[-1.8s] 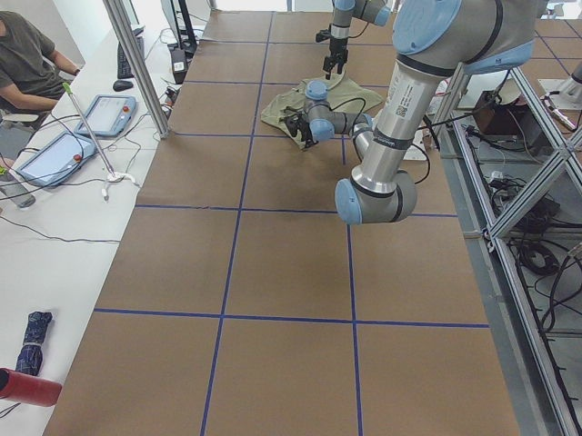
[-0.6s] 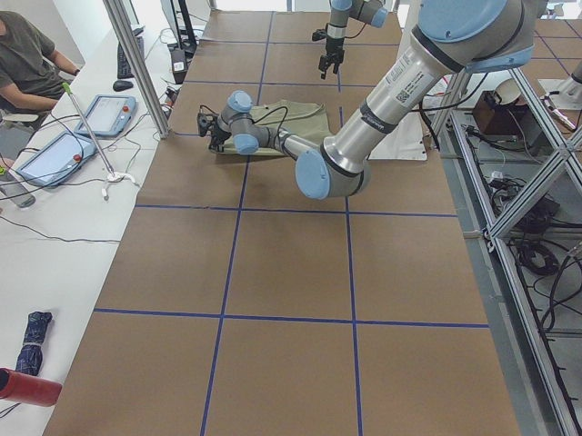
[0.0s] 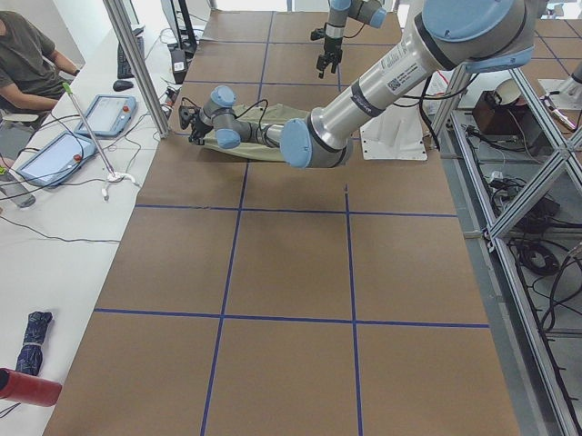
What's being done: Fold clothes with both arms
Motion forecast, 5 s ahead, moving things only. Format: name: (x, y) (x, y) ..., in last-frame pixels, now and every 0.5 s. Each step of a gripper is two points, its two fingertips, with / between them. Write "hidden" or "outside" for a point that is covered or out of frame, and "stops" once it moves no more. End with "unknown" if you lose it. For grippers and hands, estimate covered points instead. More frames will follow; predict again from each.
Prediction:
robot's left gripper: (191, 139)/(191, 138) (208, 141)/(206, 122) (232, 143)/(230, 121) (237, 145)/(236, 122) (238, 151)/(236, 129) (238, 152)/(236, 129) (239, 151)/(236, 129) (240, 147)/(236, 125) (240, 146)/(235, 124) (240, 146)/(236, 124) (246, 145)/(242, 123)
robot's right gripper: (320, 78)/(331, 74) (305, 91)/(316, 87) (291, 106)/(300, 99) (303, 116)/(304, 105) (309, 118)/(307, 113) (311, 119)/(309, 114) (308, 115)/(308, 114) (312, 102)/(312, 102) (319, 104)/(319, 103) (303, 99)/(300, 90) (266, 105)/(264, 91)

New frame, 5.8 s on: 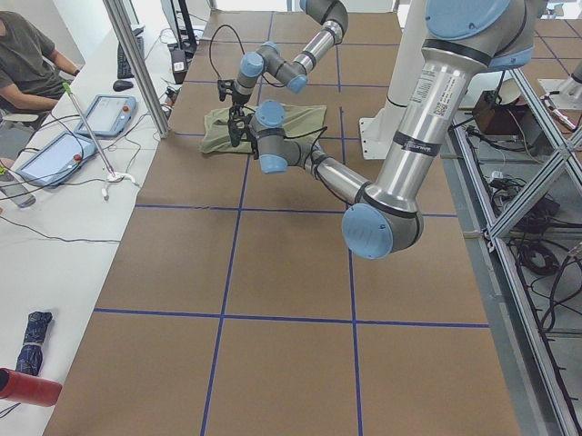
robot's right gripper: (235, 119)/(234, 111) (235, 124)/(234, 118) (236, 127)/(234, 120) (235, 124)/(235, 123) (224, 112)/(224, 111) (214, 99)/(213, 98) (213, 98)/(213, 97) (213, 98)/(212, 97) (209, 98)/(208, 92) (217, 93)/(214, 79) (252, 93)/(256, 82)

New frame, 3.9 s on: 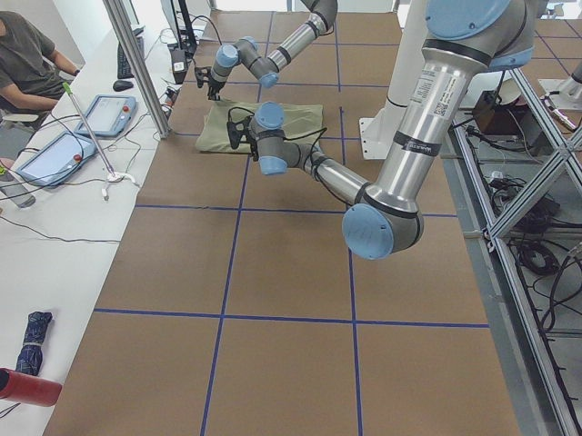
robot's right gripper: (210, 97)/(210, 96) (211, 94)/(207, 81) (244, 94)/(245, 82) (279, 97)/(288, 88) (300, 110)/(311, 102) (303, 112)/(314, 105) (304, 114)/(315, 107) (306, 116)/(315, 109) (309, 115)/(313, 112) (310, 113)/(311, 113) (312, 108)/(313, 108)

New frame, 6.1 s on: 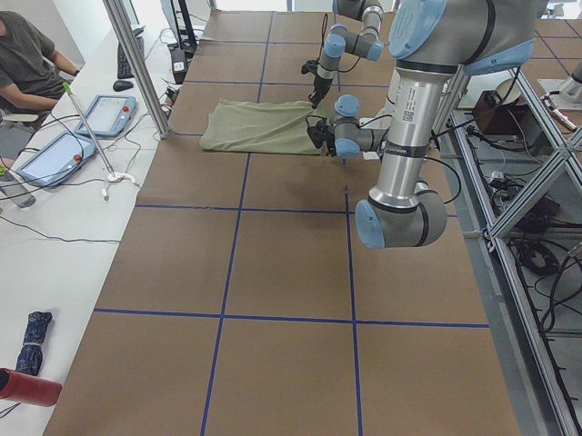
olive green shirt: (263, 128) (263, 128) (263, 128) (262, 128) (266, 128) (277, 126) (281, 126) (276, 128) (271, 129) (268, 128) (265, 127)
robot's left gripper: (327, 154)/(318, 138) (323, 156)/(315, 142) (320, 153)/(314, 142) (318, 153)/(313, 145) (317, 142)/(317, 142) (332, 130)/(332, 129) (344, 116)/(344, 115) (312, 111)/(312, 111) (276, 120)/(276, 120) (260, 133)/(259, 132) (234, 144)/(234, 141)
robot's right gripper: (314, 108)/(315, 107) (314, 107)/(315, 107) (314, 107)/(315, 107) (314, 107)/(315, 107) (314, 107)/(315, 106) (322, 101)/(323, 100) (333, 90)/(333, 89) (309, 87)/(309, 86) (278, 91)/(279, 91) (263, 102)/(264, 101) (243, 104)/(245, 102)

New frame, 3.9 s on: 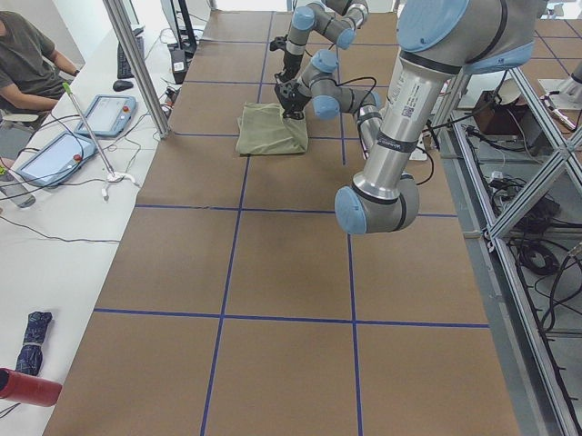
robot's left gripper: (283, 117)/(283, 116) (263, 130)/(263, 129) (241, 141)/(241, 140) (227, 149)/(224, 134) (236, 145)/(235, 124) (240, 144)/(239, 123) (240, 145)/(239, 124) (241, 145)/(239, 123) (242, 145)/(240, 123) (243, 146)/(241, 125) (247, 149)/(247, 127)
robot's right gripper: (284, 89)/(285, 88) (266, 100)/(267, 99) (249, 105)/(250, 103) (228, 93)/(233, 84) (235, 90)/(240, 81) (262, 104)/(266, 97) (266, 113)/(266, 113) (259, 113)/(259, 113) (248, 104)/(248, 104) (234, 89)/(234, 89) (232, 71)/(232, 71)

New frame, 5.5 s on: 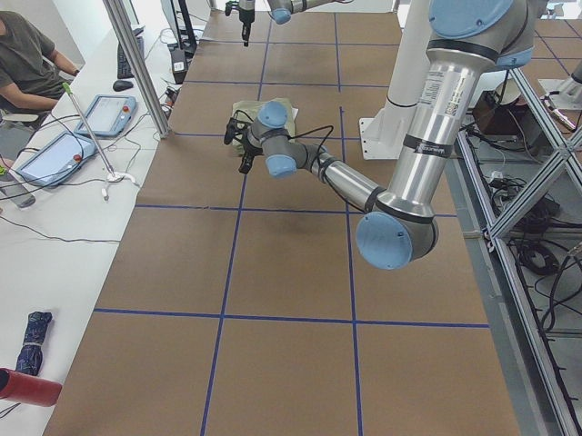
robot's left gripper: (239, 178)/(246, 158) (230, 223)/(244, 201) (223, 268)/(239, 242) (236, 285)/(252, 257) (243, 283)/(256, 254) (244, 284)/(256, 254) stops
robot's right gripper: (252, 41)/(252, 41) (275, 28)/(275, 25) (287, 17)/(288, 10) (293, 7)/outside stops

